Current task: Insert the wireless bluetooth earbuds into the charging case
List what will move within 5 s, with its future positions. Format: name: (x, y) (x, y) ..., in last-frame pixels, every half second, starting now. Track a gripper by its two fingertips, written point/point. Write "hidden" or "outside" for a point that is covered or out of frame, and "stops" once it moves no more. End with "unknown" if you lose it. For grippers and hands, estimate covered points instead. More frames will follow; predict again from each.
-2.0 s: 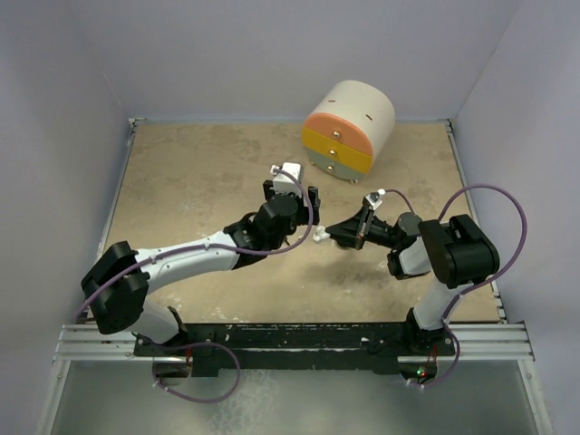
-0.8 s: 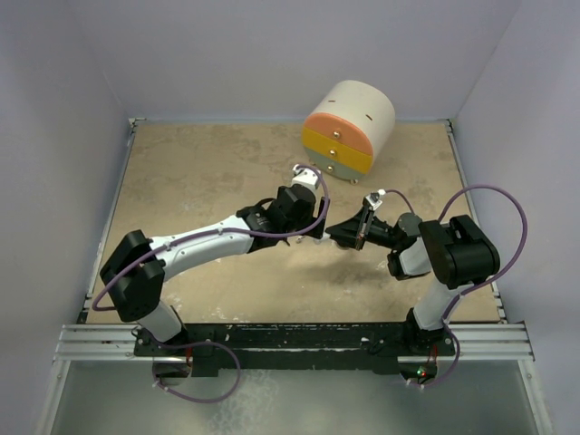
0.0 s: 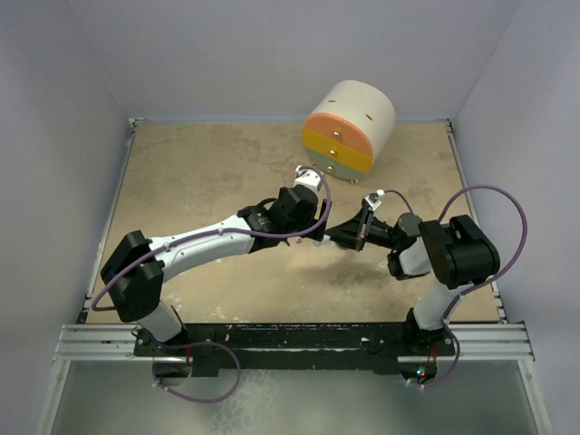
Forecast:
white charging case: (321, 237) (321, 237) (321, 237) (321, 237) (323, 235) (332, 231) (336, 229) stops
robot's left gripper: (298, 218)/(324, 227) (297, 218)/(323, 227) (297, 220)/(323, 230) (293, 219)/(319, 229) (275, 222)/(300, 227) (278, 231)/(300, 236) (286, 235)/(307, 241) (290, 237)/(311, 243) (292, 238)/(311, 243) (294, 240)/(313, 245) (284, 238)/(303, 241)
robot's right gripper: (326, 232)/(326, 233) (326, 232)/(326, 233) (326, 232)/(326, 233) (326, 232)/(326, 233) (328, 230)/(328, 232) (338, 226)/(337, 227) (342, 225)/(342, 226) stops

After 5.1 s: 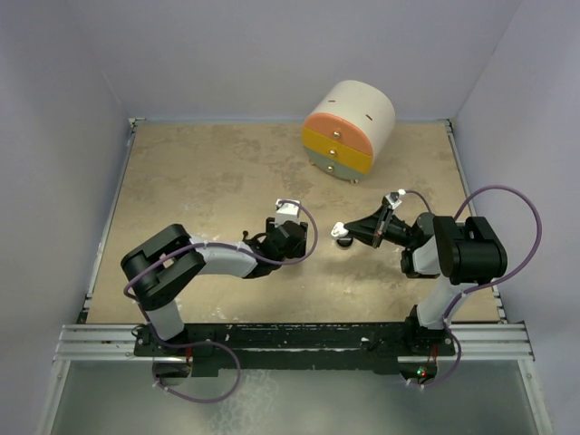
robot's left gripper: (284, 238)/(303, 242) (286, 238)/(304, 243) (291, 239)/(307, 243) (293, 239)/(309, 243) (296, 241)/(311, 245) (299, 244)/(315, 248) (299, 239)/(315, 243) (297, 236)/(312, 240) (297, 232)/(313, 236) stops

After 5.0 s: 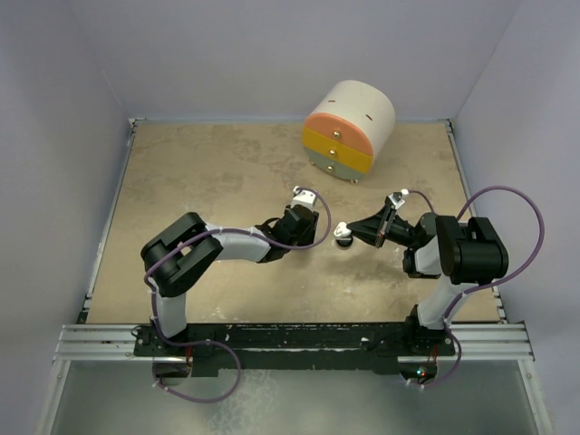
white charging case: (342, 231) (342, 231) (342, 231) (342, 231) (342, 232) (341, 233) (333, 234) (321, 236) (315, 237) stops
robot's left gripper: (301, 230)/(313, 234) (301, 230)/(311, 233) (300, 230)/(308, 232) (301, 230)/(305, 232) (301, 230)/(304, 231) (288, 217)/(292, 218) (299, 205)/(302, 206) (306, 207)/(309, 209) (308, 215)/(311, 216) stops
robot's right gripper: (347, 226)/(347, 228) (347, 226)/(347, 228) (347, 226)/(347, 228) (347, 226)/(347, 228) (347, 226)/(347, 228) (347, 229)/(347, 230) (335, 233)/(335, 234) (324, 232)/(324, 233) (319, 233)/(319, 234) stops

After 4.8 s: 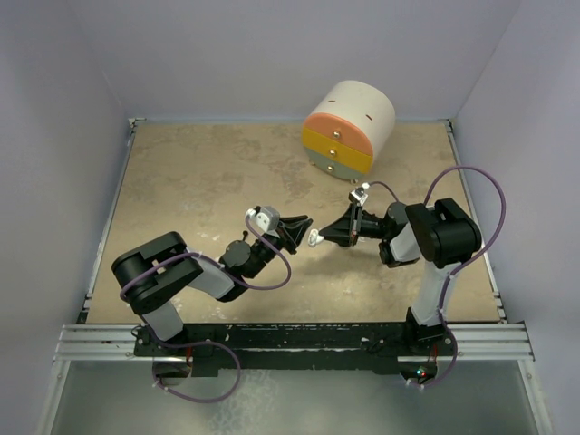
white charging case: (315, 237) (315, 241) (314, 235) (314, 235) (313, 234) (312, 228) (312, 225) (313, 230) (313, 235) (316, 242) (318, 246)
white earbud: (310, 219) (311, 213) (312, 212) (311, 211) (309, 211) (310, 210) (310, 219) (311, 229) (312, 234) (314, 241) (316, 245)
robot's left gripper: (309, 217)/(312, 219) (310, 210)/(313, 212) (311, 209)/(314, 211) (309, 207)/(312, 209) (307, 209)/(310, 210) (309, 207)/(312, 209) (307, 202)/(310, 204) (295, 203)/(299, 204) (299, 205)/(302, 206) (297, 215)/(300, 215) (298, 219)/(301, 219)
robot's right gripper: (319, 233)/(319, 234) (319, 236)/(319, 237) (318, 231)/(318, 232) (318, 228)/(318, 230) (317, 229)/(317, 231) (317, 221)/(316, 223) (316, 219)/(316, 220) (317, 227)/(317, 229) (317, 228)/(317, 229) (319, 237)/(319, 239) (321, 241)/(321, 242)

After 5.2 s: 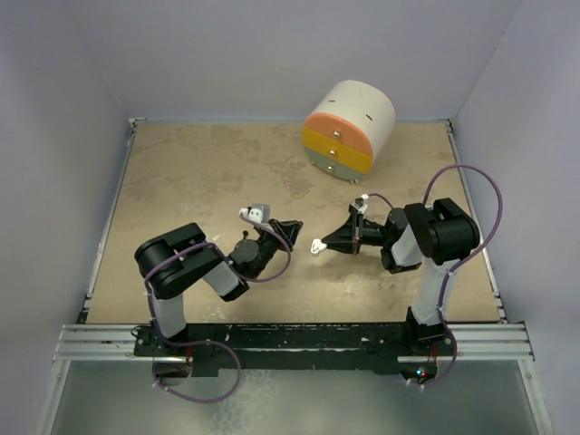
white charging case: (318, 247) (318, 248) (319, 249) (319, 249) (322, 252) (325, 253) stops
white earbud: (316, 246) (316, 247) (317, 248) (317, 249) (320, 251) (323, 253) stops
robot's left gripper: (299, 221)/(301, 221) (300, 228)/(303, 229) (297, 239)/(300, 240) (298, 239)/(306, 240) (297, 230)/(308, 232) (293, 227)/(306, 230) (294, 235)/(306, 239) (298, 240)/(310, 244) stops
robot's right gripper: (322, 242)/(322, 243) (323, 244)/(323, 245) (323, 244)/(323, 245) (324, 244)/(323, 245) (327, 245)/(327, 247) (330, 247)/(330, 249) stops

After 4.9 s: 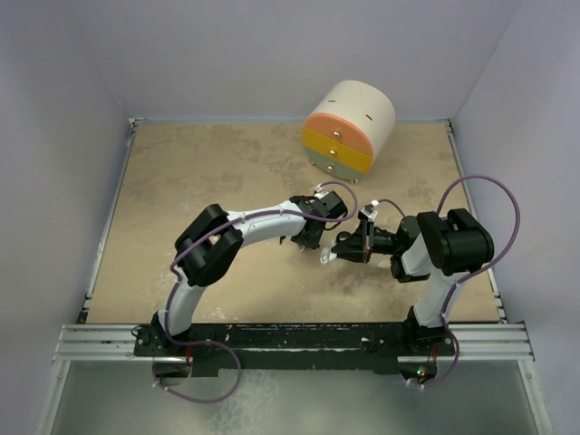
white charging case: (327, 256) (327, 256) (326, 252) (317, 245) (315, 242) (314, 241) (314, 240) (314, 240) (313, 238) (313, 233) (313, 231)
white earbud: (325, 256) (325, 256) (324, 251) (316, 244) (313, 241) (312, 240) (312, 239) (312, 239) (312, 237) (311, 232) (311, 230)
white earbud: (303, 247) hidden hidden hidden (300, 209) (302, 214) (305, 215) stops
robot's left gripper: (300, 243)/(307, 245) (302, 243)/(305, 244) (303, 214)/(306, 215) (302, 217)/(305, 217) (299, 207)/(302, 208) (302, 213)/(304, 214) (305, 214)/(308, 215) stops
robot's right gripper: (332, 250)/(332, 252) (332, 251)/(332, 252) (331, 247)/(331, 248) (322, 240)/(322, 241) (319, 237)/(318, 239) (318, 236)/(318, 238) (317, 235)/(317, 236) (317, 235)/(317, 236) (317, 232)/(317, 234) (317, 227)/(316, 229) (317, 225)/(317, 226)

